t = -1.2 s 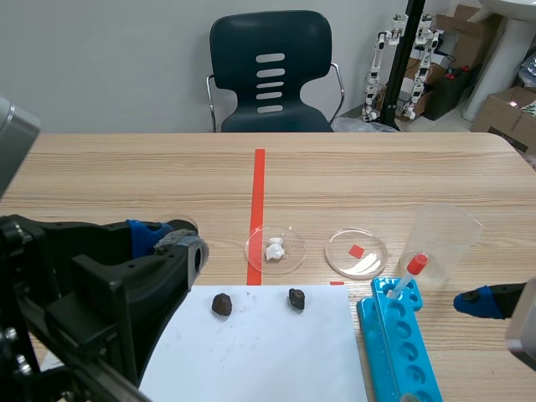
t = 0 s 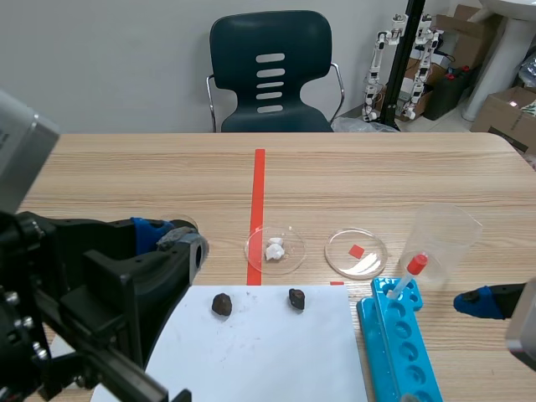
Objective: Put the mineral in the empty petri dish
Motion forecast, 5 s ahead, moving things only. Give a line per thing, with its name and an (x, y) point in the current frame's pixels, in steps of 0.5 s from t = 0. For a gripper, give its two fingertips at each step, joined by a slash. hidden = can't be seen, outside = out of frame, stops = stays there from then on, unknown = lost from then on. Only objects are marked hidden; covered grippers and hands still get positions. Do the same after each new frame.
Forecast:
gray mineral rock: (178, 241) (153, 237) (120, 229) (118, 231) (116, 232) (115, 235) (115, 242) (118, 248) stops
robot's left gripper: (174, 238)/(192, 245) (143, 229)/(157, 232) (117, 219)/(129, 218) (101, 247)/(112, 245) (103, 237)/(115, 234) (102, 236)/(113, 234) (102, 247)/(113, 244) (103, 247)/(116, 244) (83, 248)/(137, 234) (75, 247)/(133, 231) (71, 257)/(130, 240)

